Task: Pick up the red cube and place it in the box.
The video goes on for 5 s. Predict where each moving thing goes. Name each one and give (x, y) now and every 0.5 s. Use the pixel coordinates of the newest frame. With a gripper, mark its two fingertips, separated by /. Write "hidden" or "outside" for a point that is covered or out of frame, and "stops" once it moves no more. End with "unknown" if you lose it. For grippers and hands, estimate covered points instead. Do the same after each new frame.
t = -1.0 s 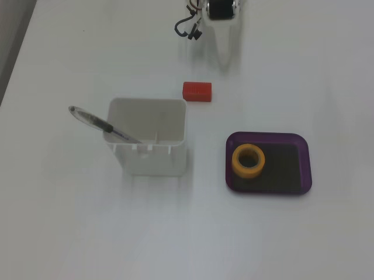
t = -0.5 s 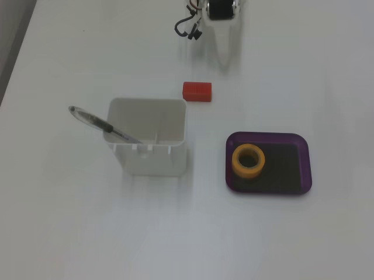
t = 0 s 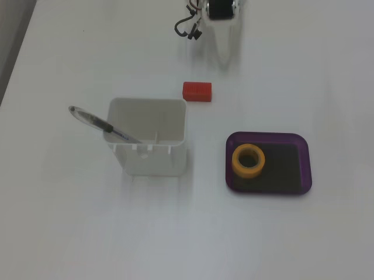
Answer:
red cube: (198, 92) (198, 92) (198, 92) (198, 92) (198, 92) (198, 92) (198, 92) (198, 91) (237, 73) (275, 84) (310, 102)
gripper: (223, 56)/(223, 56) (218, 59)/(218, 59) (209, 60)/(205, 67) (209, 71)/(206, 92) (205, 79)/(205, 99) (206, 83)/(206, 105) (197, 86)/(196, 102) (197, 87)/(197, 91) (228, 77)/(229, 80) (288, 64)/(290, 67) (313, 102)/(315, 105)

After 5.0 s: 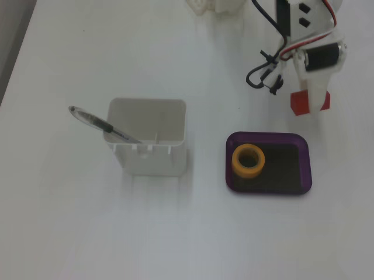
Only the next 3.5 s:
red cube: (310, 102) (283, 150) (306, 146) (303, 146) (300, 147) stops
gripper: (313, 102)/(315, 105) (289, 149)/(290, 153) (304, 146)/(306, 150) (301, 144)/(303, 149) (299, 137)/(303, 151) (296, 86)/(304, 102) (270, 24)/(274, 36) (243, 27)/(244, 37)

